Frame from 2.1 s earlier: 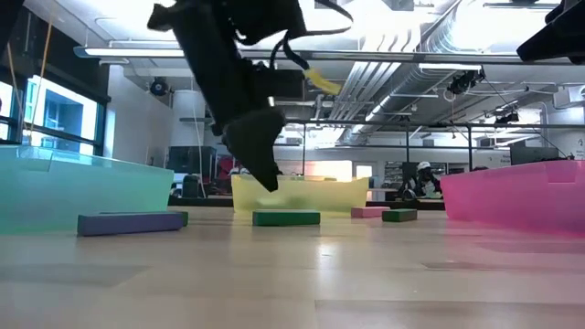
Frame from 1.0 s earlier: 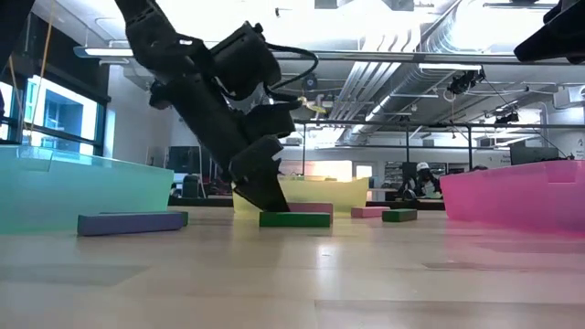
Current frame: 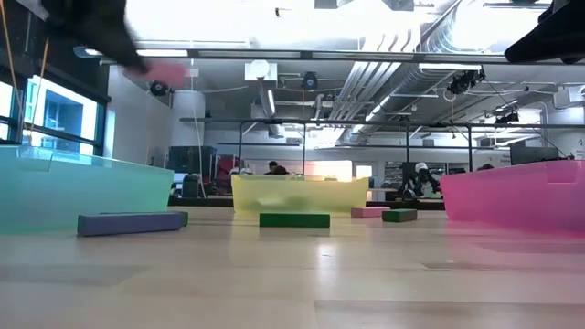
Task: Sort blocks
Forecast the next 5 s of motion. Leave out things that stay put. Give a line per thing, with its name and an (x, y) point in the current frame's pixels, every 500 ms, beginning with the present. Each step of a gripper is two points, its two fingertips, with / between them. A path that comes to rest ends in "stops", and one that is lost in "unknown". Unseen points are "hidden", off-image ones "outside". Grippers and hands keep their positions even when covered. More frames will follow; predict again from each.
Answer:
green block: (294, 220) (294, 220) (294, 220) (290, 220) (286, 220) (282, 219) (284, 197) (286, 175) (289, 154) (302, 178) (315, 202)
robot's left gripper: (149, 71)/(151, 70) (19, 164)/(22, 164) (41, 167)/(50, 169) (136, 114)/(152, 106) (253, 16)/outside (282, 44)/(297, 13) (281, 43)/(295, 10) (281, 44)/(295, 12) outside outside outside
robot's right gripper: (534, 39)/(507, 59) (534, 39)/(507, 58) (499, 52)/(482, 68) (454, 93)/(448, 98) (327, 169)/(321, 166) (297, 231)/(299, 227) (289, 163)/(290, 164) (301, 225)/(302, 220) (296, 165)/(298, 165) (333, 154)/(336, 154) (328, 183)/(334, 183)

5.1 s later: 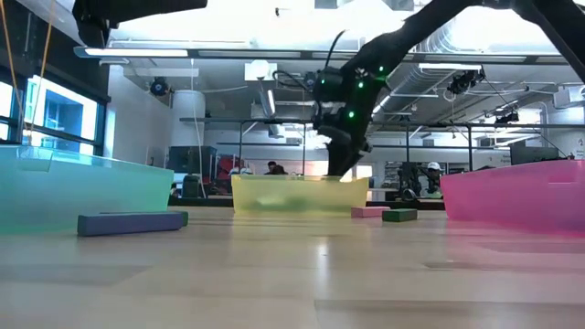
green block: (399, 216) (399, 216) (399, 216) (398, 216) (430, 214) (442, 213) (418, 201) (324, 127) (326, 175) (327, 199) (327, 199)
robot's left gripper: outside (206, 2)/outside (214, 11)/outside (241, 24)/outside (242, 25)/outside (242, 26)/outside (242, 26)/outside (239, 34)/outside (238, 36)/outside (238, 37)/outside (238, 60)/(251, 24)
robot's right gripper: (330, 180)/(336, 180) (347, 115)/(348, 117) (410, 155)/(398, 155) (410, 214)/(390, 205) (408, 232)/(391, 226) (419, 218)/(411, 213) (408, 207)/(407, 206) (310, 108)/(311, 108) (317, 171)/(319, 170) (335, 154)/(340, 152) (362, 140)/(359, 141)

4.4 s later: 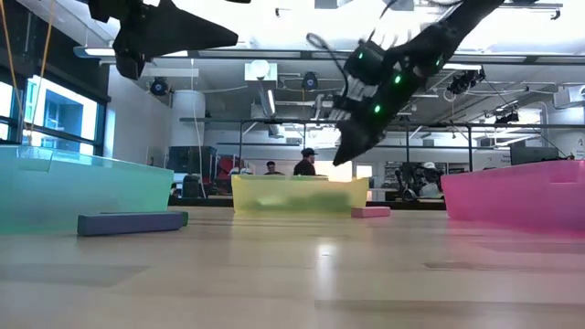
purple block: (130, 224) (130, 224) (130, 224) (130, 224) (145, 225) (168, 226) (169, 226) (171, 226) (286, 166) (334, 103) (358, 44)
robot's left gripper: (238, 37)/outside (238, 53)/(251, 17) (232, 63)/(244, 26) (107, 147)/(118, 139) (124, 218)/(132, 220) (246, 159)/(249, 157) (188, 184)/(203, 184) (175, 230)/(195, 233) (286, 189)/(293, 187) (393, 39)/(402, 29) (386, 19)/(395, 8)
robot's right gripper: (333, 165)/(339, 163) (355, 129)/(353, 130) (397, 130)/(386, 139) (414, 110)/(401, 119) (414, 108)/(401, 117) (415, 108)/(402, 117) (423, 104)/(408, 114) (424, 103)/(408, 114) (451, 136)/(426, 147) (408, 39)/(386, 63) (397, 10)/(379, 34)

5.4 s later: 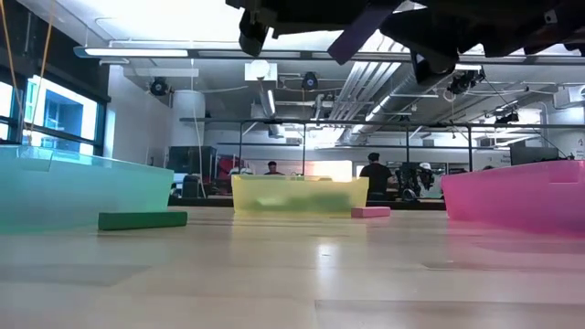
purple block: (365, 27) (363, 37) (421, 82) (495, 149) hidden hidden hidden hidden hidden hidden hidden
pink block: (370, 212) (370, 212) (370, 212) (370, 212) (370, 212) (370, 212) (370, 212) (370, 212) (359, 215) (350, 217) (354, 214)
robot's left gripper: (382, 22)/(394, 9) (382, 26)/(394, 13) (361, 68)/(384, 49) (354, 83)/(380, 61) (353, 84)/(379, 64) (353, 85)/(379, 63) (300, 82)/(321, 61) (255, 87)/(274, 74) (255, 87)/(274, 74) (256, 87)/(274, 74) (258, 84)/(277, 70)
robot's right gripper: outside/(384, 23) outside/(377, 14) (418, 49)/(412, 57) (502, 145)/(504, 145) (526, 148)/(529, 147) (537, 170)/(541, 167) (424, 93)/(428, 98) (372, 176)/(381, 174) (356, 209)/(365, 209) (348, 193)/(341, 191) (354, 235)/(346, 233)

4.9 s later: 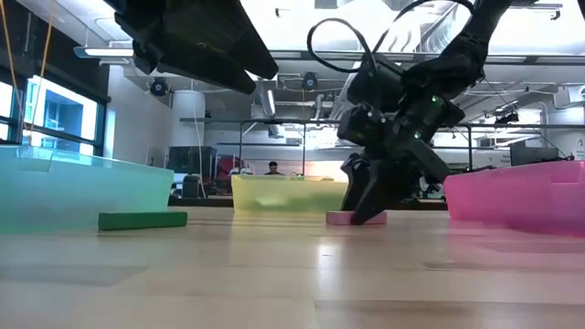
pink block: (356, 218) (347, 201) (350, 130) (352, 58) (350, 1) (227, 56) (96, 121) (60, 149) hidden hidden hidden
robot's left gripper: (256, 87)/(275, 73) (253, 58)/(272, 45) (322, 31)/(342, 7) outside outside (246, 45)/(253, 36) (44, 146)/(50, 149) (18, 163)/(22, 173) (149, 105)/(164, 88) (220, 156)/(243, 147) (154, 221)/(170, 229)
robot's right gripper: (356, 232)/(344, 230) (335, 207)/(330, 208) outside outside outside outside outside outside outside outside outside

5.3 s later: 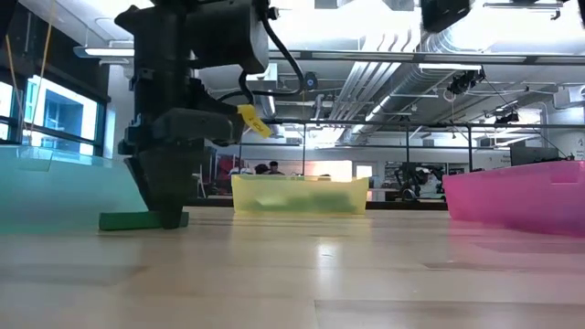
green block: (144, 220) (233, 167) (300, 138) (281, 190) (279, 199) stops
robot's left gripper: (161, 223)/(170, 227) (300, 152)/(305, 150) (301, 140)/(305, 140) (289, 186)/(294, 188) (268, 165)/(275, 169) (255, 84)/(259, 77) (197, 65)/(196, 53) (163, 55)/(160, 42) (152, 55)/(144, 41) (147, 64)/(140, 55) (146, 78)/(144, 76)
robot's right gripper: outside outside outside outside outside/(498, 15) outside/(541, 76) (465, 59)/(450, 75) (497, 14)/(486, 26) (481, 33)/(471, 43) (481, 43)/(470, 53) (484, 62)/(472, 69)

